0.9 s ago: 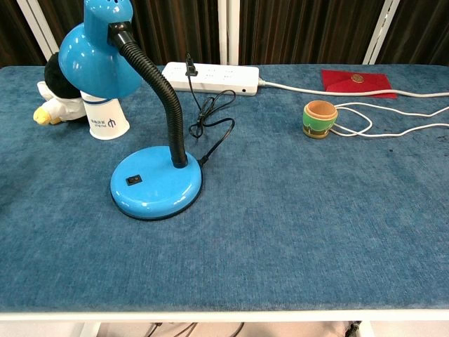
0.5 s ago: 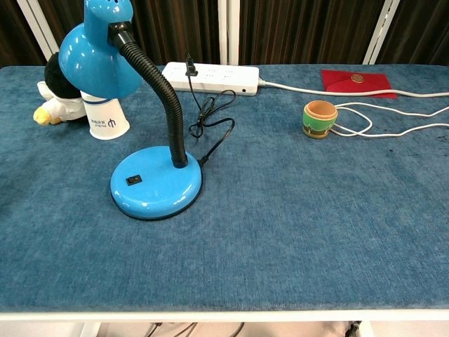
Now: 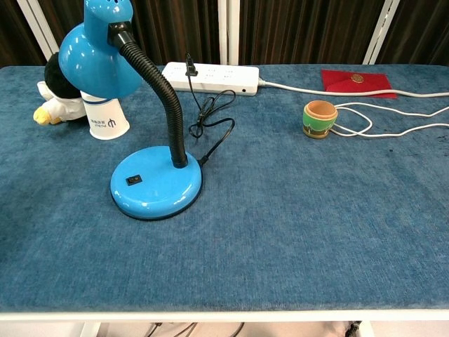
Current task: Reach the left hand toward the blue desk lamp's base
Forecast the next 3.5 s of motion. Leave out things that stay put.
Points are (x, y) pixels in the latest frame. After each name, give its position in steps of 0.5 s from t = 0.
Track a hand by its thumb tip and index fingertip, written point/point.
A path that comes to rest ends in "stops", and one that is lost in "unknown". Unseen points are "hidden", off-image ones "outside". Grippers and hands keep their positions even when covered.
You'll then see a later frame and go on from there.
robot hand: outside (46, 195)/(100, 131) (96, 220)/(149, 164) (78, 222)/(129, 173) (80, 225)/(133, 178) outside outside outside

